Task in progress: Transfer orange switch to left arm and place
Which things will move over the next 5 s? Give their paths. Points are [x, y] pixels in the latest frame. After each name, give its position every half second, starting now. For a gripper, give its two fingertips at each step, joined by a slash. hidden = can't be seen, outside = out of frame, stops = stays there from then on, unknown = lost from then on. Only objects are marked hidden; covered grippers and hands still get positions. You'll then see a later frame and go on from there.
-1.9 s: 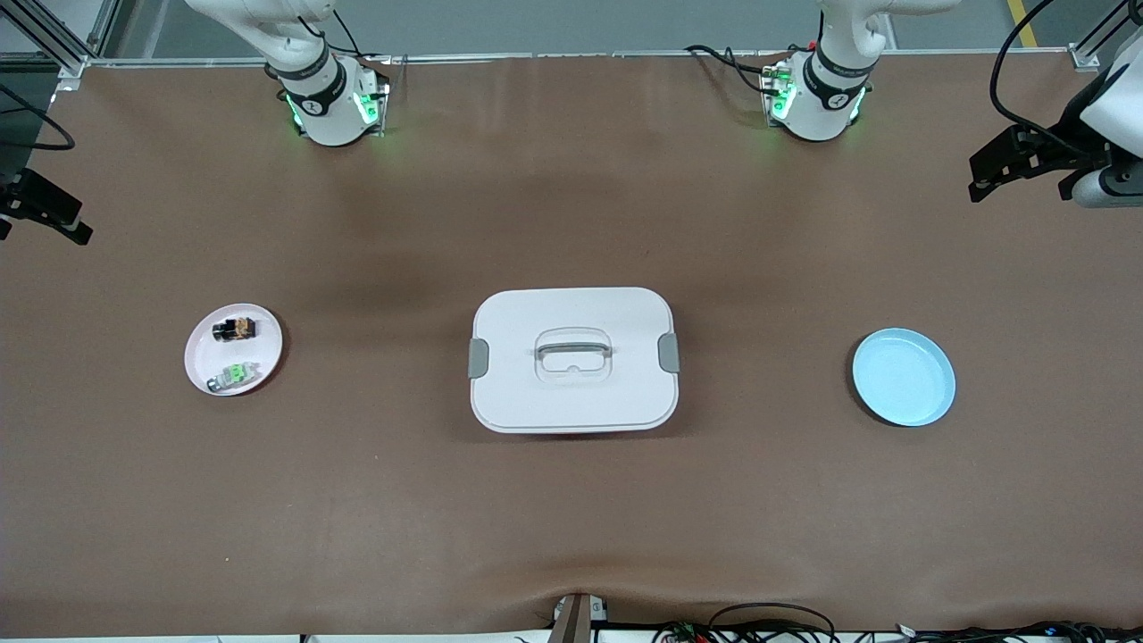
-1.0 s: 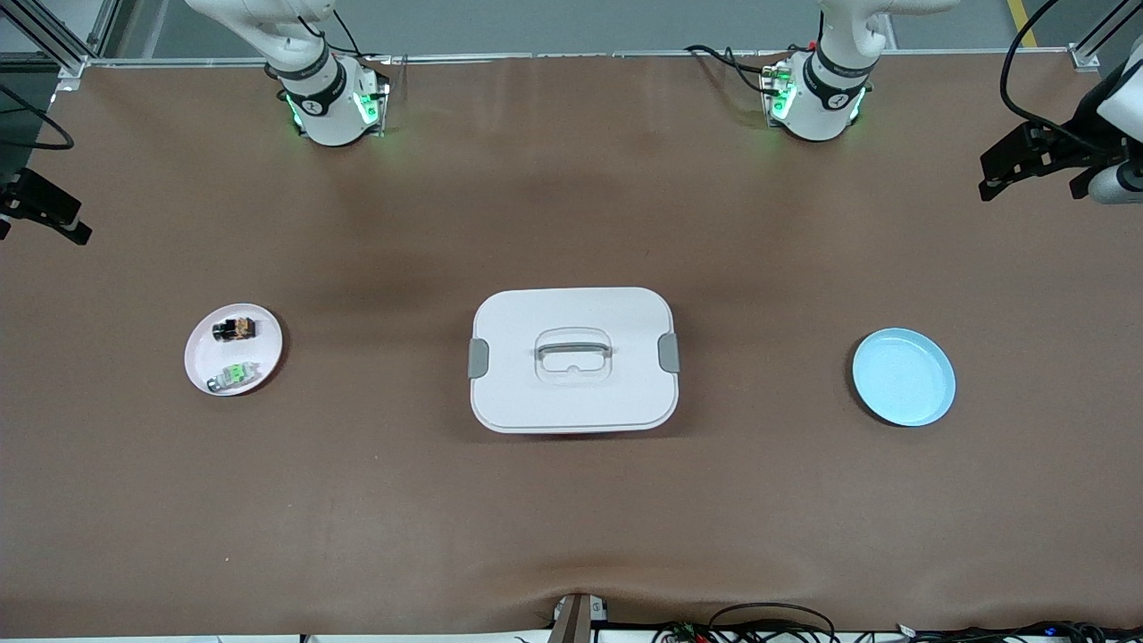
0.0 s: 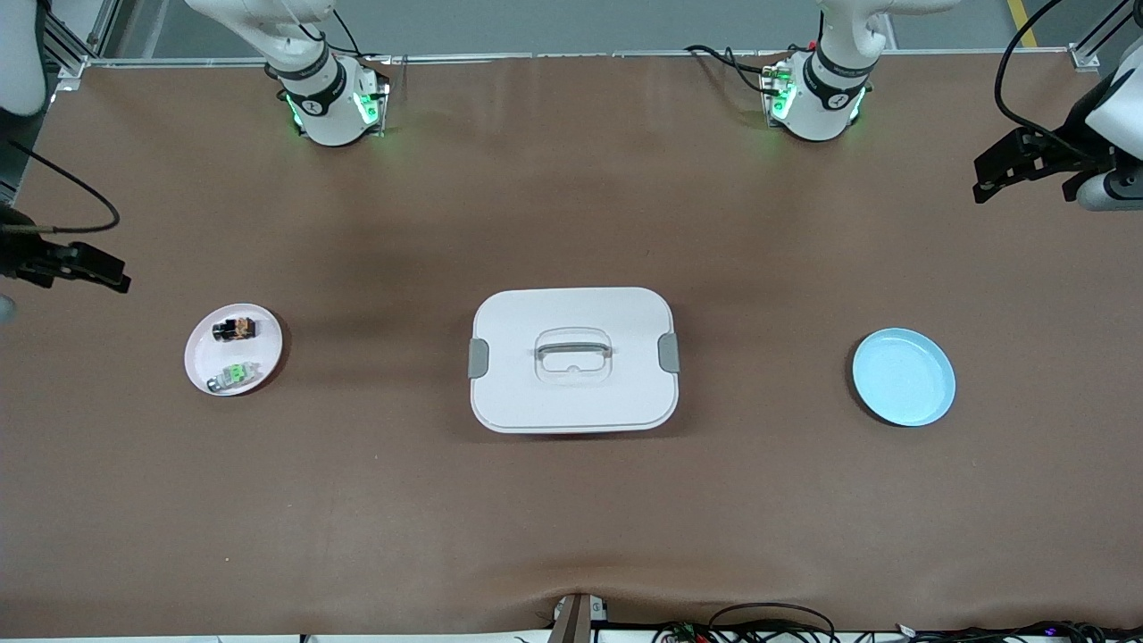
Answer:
robot's right gripper: [55, 283]/[125, 287] [93, 316]/[157, 314] [142, 321]/[197, 316] [160, 341]/[211, 332] [184, 343]/[232, 334] [198, 339]/[244, 330] [206, 335]/[251, 326] [211, 332]/[255, 323] stops

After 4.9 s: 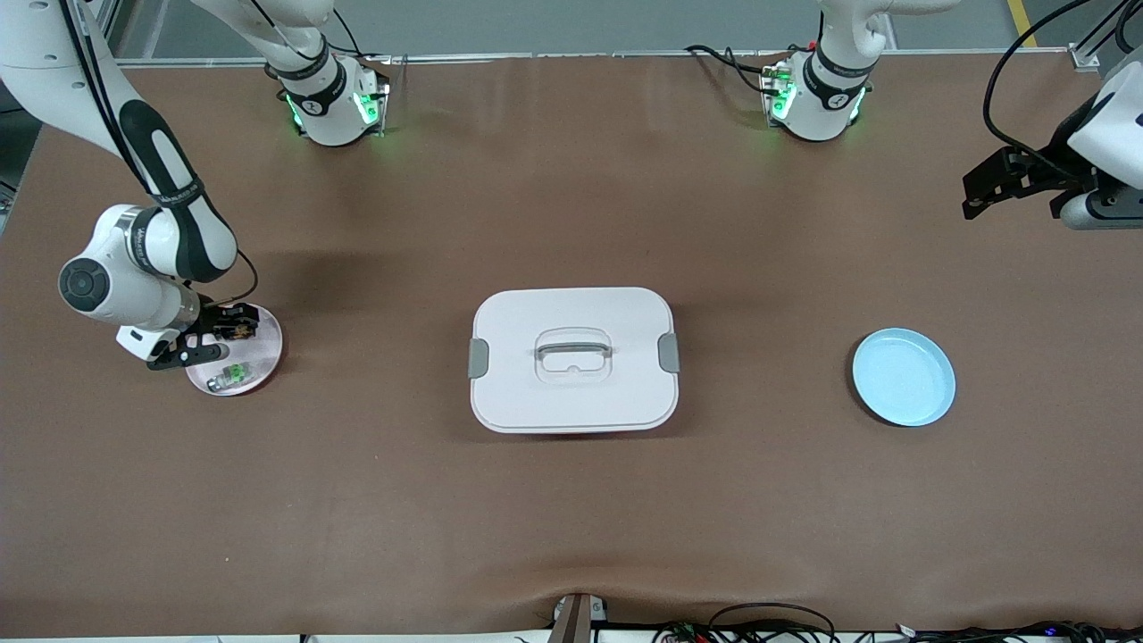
orange and black switch: [234, 329] [201, 305] [191, 282] [250, 261] [331, 241] [424, 227] [529, 222] [605, 227] [640, 233] [647, 237] [650, 239]
robot's left gripper: [968, 213]/[1048, 212] [959, 212]/[1038, 213] [953, 211]/[1031, 213] [946, 212]/[1023, 214] [920, 216]/[997, 221] [879, 216]/[953, 225] [822, 216]/[890, 234] [755, 216]/[817, 235] [697, 227]/[743, 242] [644, 226]/[680, 242] [638, 231]/[661, 242]
robot's right gripper: [218, 330]/[251, 324] [176, 310]/[213, 302] [148, 285]/[191, 279] [212, 252]/[259, 256] [305, 224]/[348, 237] [403, 206]/[438, 230] [517, 201]/[543, 236] [617, 215]/[634, 254] [645, 216]/[658, 258] stops

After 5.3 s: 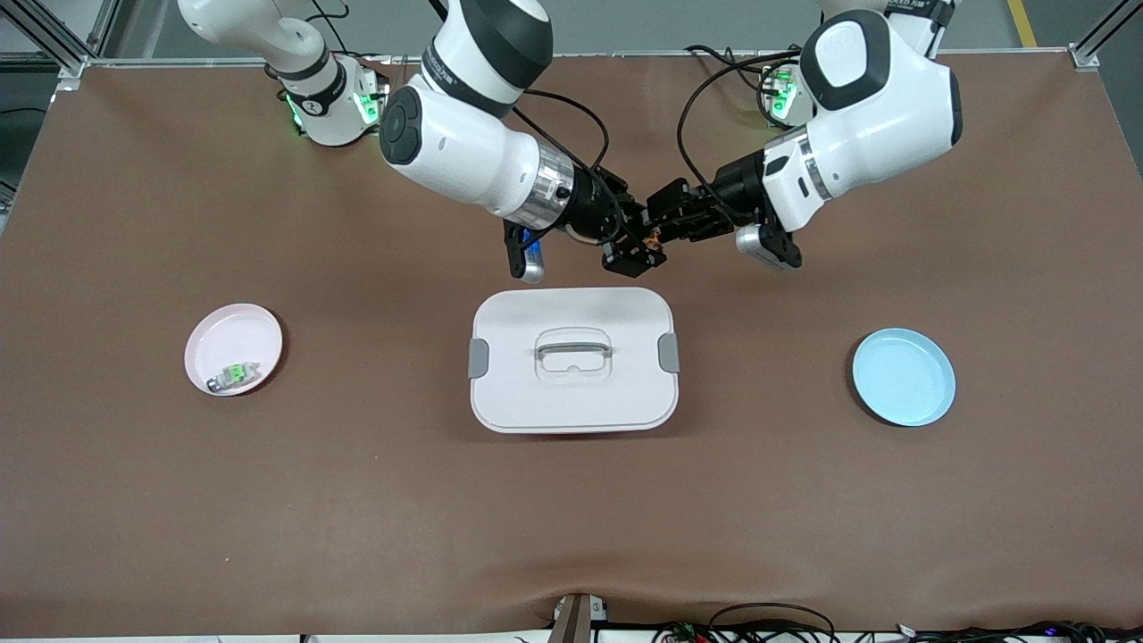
orange and black switch: [650, 239] [657, 247] [668, 261] [733, 298] [819, 318] [874, 339] [904, 355] [909, 367] [907, 374] [900, 376] [896, 377]
robot's left gripper: [629, 229]/[649, 239] [624, 235]/[638, 242] [647, 250]/[662, 258] [719, 285]/[738, 291] [806, 303]/[828, 309] [868, 325]/[888, 335] [907, 341]/[924, 356] [910, 360]/[922, 377] [911, 366]/[920, 384] [902, 370]/[910, 388] [895, 365]/[911, 397]
robot's right gripper: [650, 219]/[663, 260] [650, 222]/[662, 263] [648, 217]/[663, 268] [623, 220]/[640, 274] [508, 202]/[541, 249] [382, 217]/[425, 247] [279, 235]/[330, 246] [192, 253]/[248, 255] [132, 258]/[191, 260] [76, 254]/[142, 257] [37, 249]/[108, 253]

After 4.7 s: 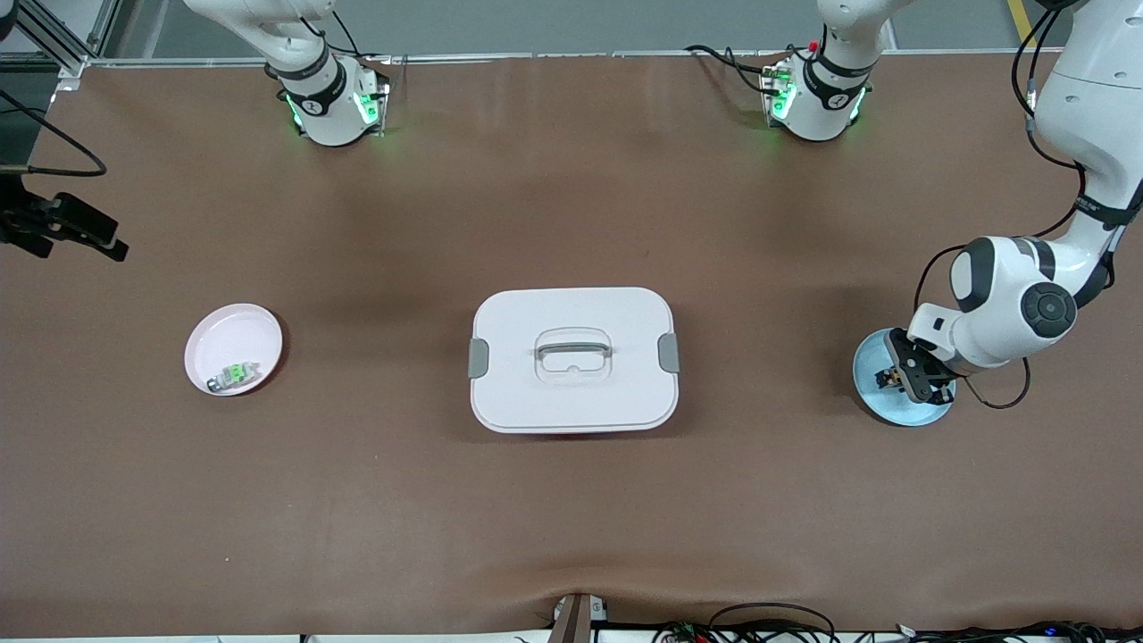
robot's left gripper: [896, 370]/[904, 390] [889, 366]/[917, 407] [893, 372]/[937, 408] [888, 364]/[949, 383] [926, 338]/[997, 337] [972, 313]/[1052, 308] [957, 266]/[1036, 262] [955, 200]/[1034, 196] [952, 183]/[1028, 180] [962, 182]/[1040, 177] [961, 179]/[1039, 174]
robot's right gripper: [53, 252]/[123, 255] [34, 247]/[106, 251] stops

